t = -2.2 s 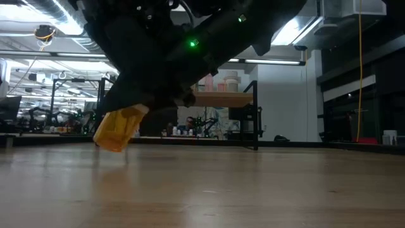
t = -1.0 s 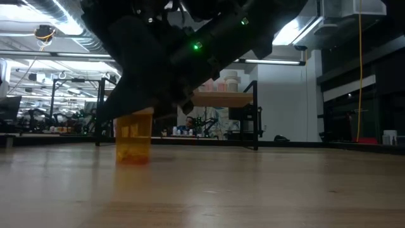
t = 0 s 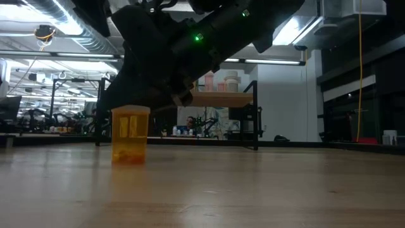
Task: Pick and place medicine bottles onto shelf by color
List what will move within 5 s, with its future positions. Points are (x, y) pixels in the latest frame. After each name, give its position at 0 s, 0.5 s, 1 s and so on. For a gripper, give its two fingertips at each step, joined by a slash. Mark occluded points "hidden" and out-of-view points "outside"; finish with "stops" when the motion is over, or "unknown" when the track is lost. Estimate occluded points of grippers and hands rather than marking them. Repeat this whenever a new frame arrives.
orange pill bottle with white cap: (130, 135) (134, 134) (151, 136) (142, 119) (134, 102) (127, 42) (147, 56) (146, 67) (151, 71) (155, 75) (156, 77)
robot's left gripper: (111, 35)/(105, 23) (101, 17)/(93, 3) (102, 18)/(94, 4) (94, 19)/(86, 7) (78, 6)/outside (72, 7)/outside (74, 14)/(68, 4) stops
robot's right gripper: (100, 108)/(119, 114) (105, 114)/(123, 120) (114, 127)/(131, 131) (121, 134)/(135, 136) (116, 124)/(130, 127) (106, 40)/(115, 47) (133, 47)/(139, 53) (133, 59)/(139, 64) (141, 69)/(146, 73) (141, 71)/(147, 75) (138, 66)/(145, 71)

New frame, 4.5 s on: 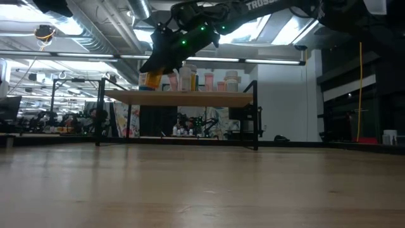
robot's left gripper: (74, 14)/(68, 4) (73, 15)/(67, 6) (73, 15)/(67, 6) (71, 34)/(65, 24) (81, 29)/(68, 13) (78, 39)/(61, 24) (80, 45)/(62, 32) stops
robot's right gripper: (141, 71)/(147, 75) (138, 66)/(145, 71) (146, 43)/(152, 49) (185, 4)/(188, 21) outside (196, 32)/(204, 46) (159, 40)/(164, 55) (189, 72)/(185, 85) (308, 51)/(289, 64) (353, 29)/(329, 45) (367, 25)/(341, 41)

